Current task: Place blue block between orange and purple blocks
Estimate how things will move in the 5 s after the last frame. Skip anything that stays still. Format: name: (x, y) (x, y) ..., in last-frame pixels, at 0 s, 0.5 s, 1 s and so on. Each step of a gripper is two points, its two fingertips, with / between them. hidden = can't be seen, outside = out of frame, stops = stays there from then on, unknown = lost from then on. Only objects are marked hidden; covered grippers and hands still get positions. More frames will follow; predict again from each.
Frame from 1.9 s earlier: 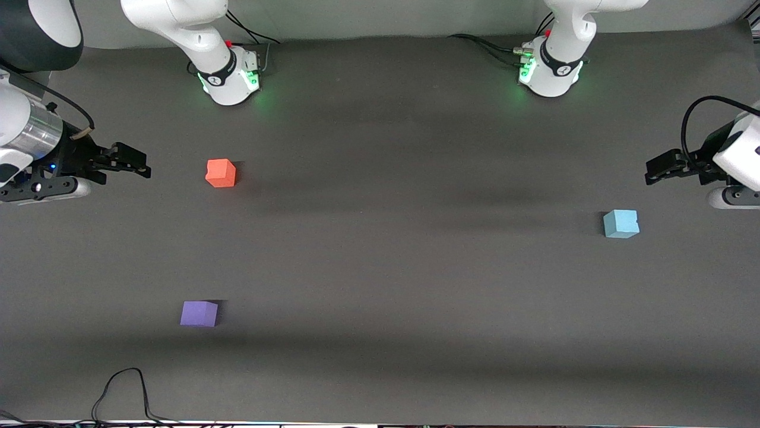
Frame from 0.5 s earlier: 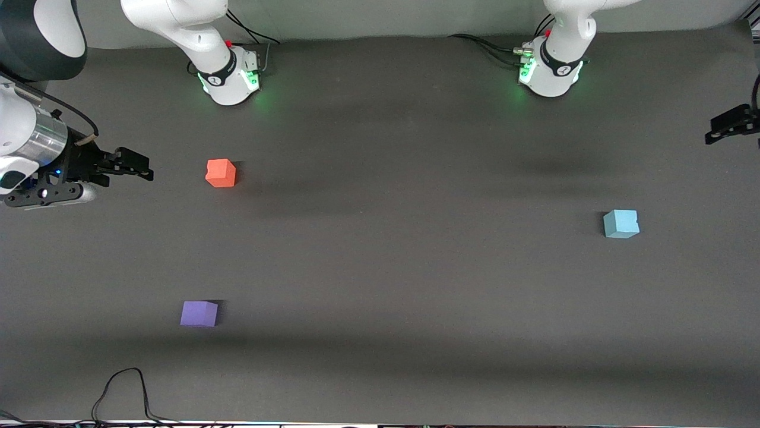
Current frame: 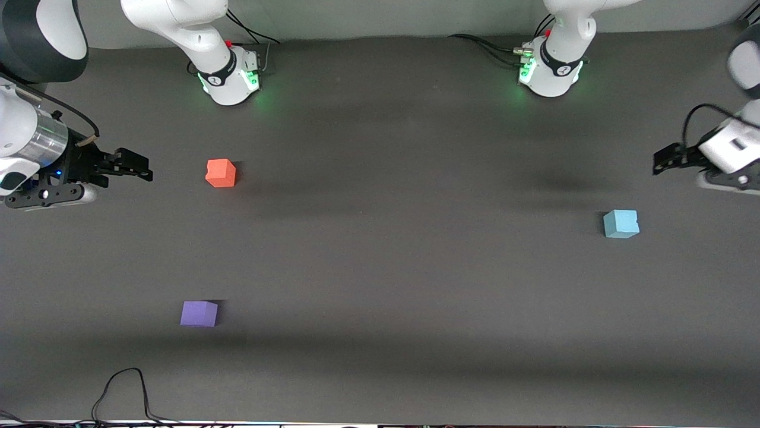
light blue block: (621, 224) (621, 224) (621, 224) (621, 226) (625, 227) (626, 223) (499, 213) hidden hidden hidden hidden
robot's left gripper: (656, 171)/(698, 177) (622, 203)/(659, 208) (608, 223)/(642, 227) (606, 224)/(634, 228) (616, 228)/(636, 231) (629, 225)/(653, 227) (495, 217)/(518, 214) (366, 206)/(386, 203) (345, 208)/(363, 206) (342, 210)/(369, 208) (356, 225)/(390, 220)
robot's right gripper: (109, 183)/(150, 177) (109, 183)/(150, 177) (109, 183)/(150, 177) (110, 184)/(151, 178) (106, 187)/(147, 181) (101, 194)/(143, 188) (95, 194)/(137, 189) (86, 194)/(128, 190) (86, 195)/(129, 190) (98, 192)/(141, 186) (109, 195)/(151, 188)

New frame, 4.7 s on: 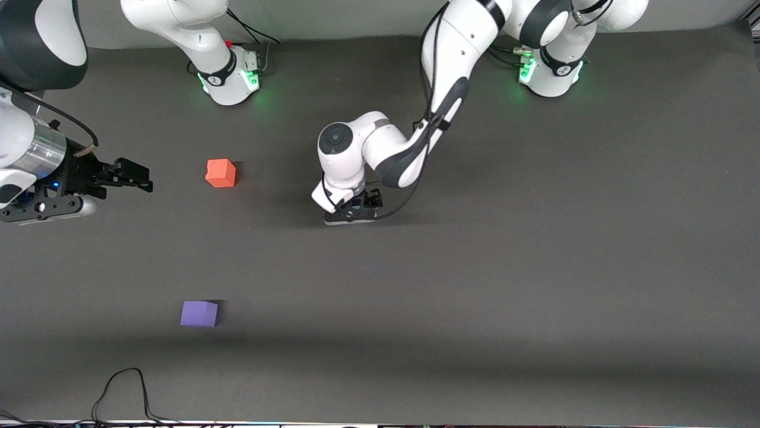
light blue block: hidden hidden hidden (355, 206) (355, 206) (355, 206) (355, 206) (351, 206) (335, 206) (290, 191) (235, 197)
robot's left gripper: (340, 212)/(370, 210) (399, 236)/(437, 230) (558, 219)/(599, 215) (633, 192)/(679, 192) (644, 173)/(692, 173) (641, 173)/(690, 175) (644, 172)/(694, 174) (640, 172)/(689, 174) (643, 172)/(692, 174) stops
robot's right gripper: (107, 194)/(150, 188) (110, 193)/(152, 186) (186, 172)/(229, 166) (282, 129)/(324, 122) (320, 167)/(357, 161) (336, 195)/(367, 190) (341, 203)/(371, 198) (346, 208)/(364, 206) (328, 210)/(347, 209) (285, 182)/(310, 180) (151, 194)/(175, 190)

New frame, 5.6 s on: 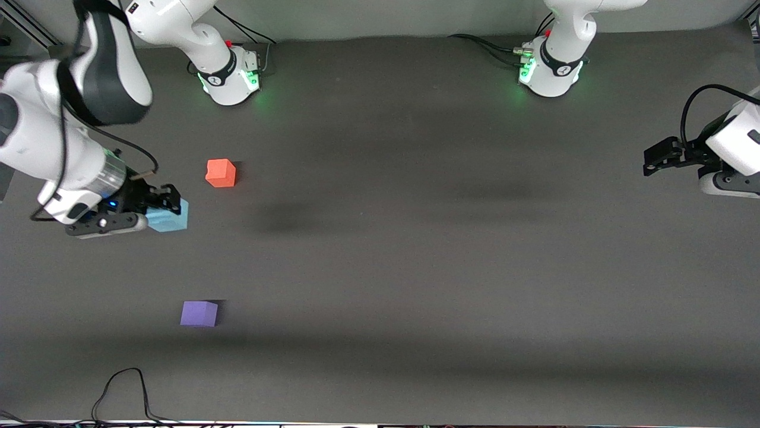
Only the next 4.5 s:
light blue block: (167, 214) (197, 242) (211, 253) (214, 253) (213, 247) stops
robot's right gripper: (156, 215)/(178, 211) (185, 240)/(205, 238) (201, 254)/(218, 250) (203, 253)/(220, 250) (199, 248)/(224, 244) (177, 253)/(209, 246) (170, 244)/(210, 234) (113, 221)/(159, 210) (109, 207)/(155, 197) (109, 192)/(151, 183)

